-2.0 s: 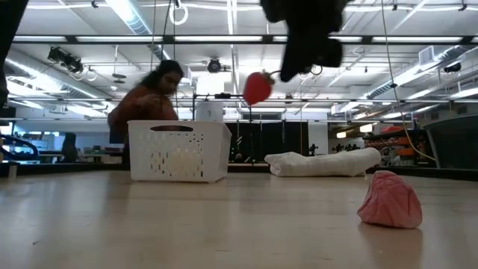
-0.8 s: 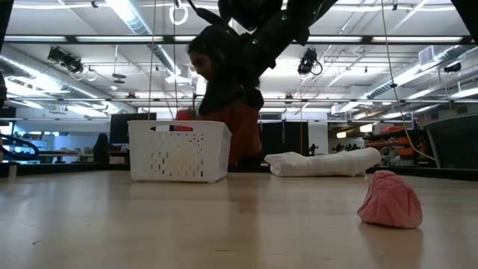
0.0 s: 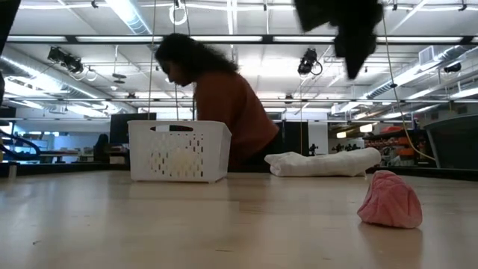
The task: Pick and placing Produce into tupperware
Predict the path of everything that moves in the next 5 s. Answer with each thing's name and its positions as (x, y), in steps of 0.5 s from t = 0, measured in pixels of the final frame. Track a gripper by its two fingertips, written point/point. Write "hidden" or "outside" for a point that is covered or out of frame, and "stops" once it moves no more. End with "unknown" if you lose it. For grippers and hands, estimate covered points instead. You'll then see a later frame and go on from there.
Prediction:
pink plush produce: (390, 201) (390, 201) (390, 201) (389, 201) (384, 200) (360, 198) (273, 91) (226, 59) (219, 78) hidden hidden
robot's left gripper: outside (280, 27)/(291, 1) (349, 139)/(390, 115) (347, 183)/(392, 171) (355, 193)/(405, 183) (351, 202)/(356, 201) (219, 64)/(220, 63) (229, 57)/(230, 57) (180, 107)/(181, 107) (158, 149)/(160, 150) (173, 101)/(181, 101)
robot's right gripper: (348, 72)/(348, 81) outside/(405, 10) outside outside/(432, 6) outside/(432, 6) outside/(432, 6) outside/(424, 7) outside/(424, 5) outside outside outside/(407, 1)

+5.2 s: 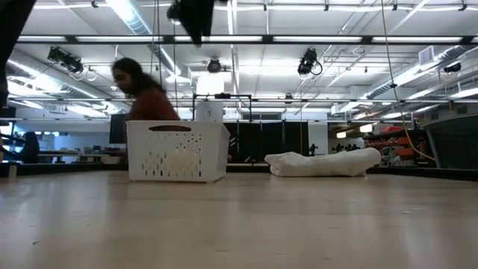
robot's left gripper: (196, 51)/(205, 44) outside outside outside outside outside (131, 58)/(122, 37) (131, 61)/(121, 41) (131, 61)/(121, 40) (131, 60)/(121, 38) (131, 57)/(120, 36)
robot's right gripper: outside outside outside outside/(400, 8) outside outside/(415, 4) (426, 23)/(412, 42) (420, 53)/(409, 69) stops

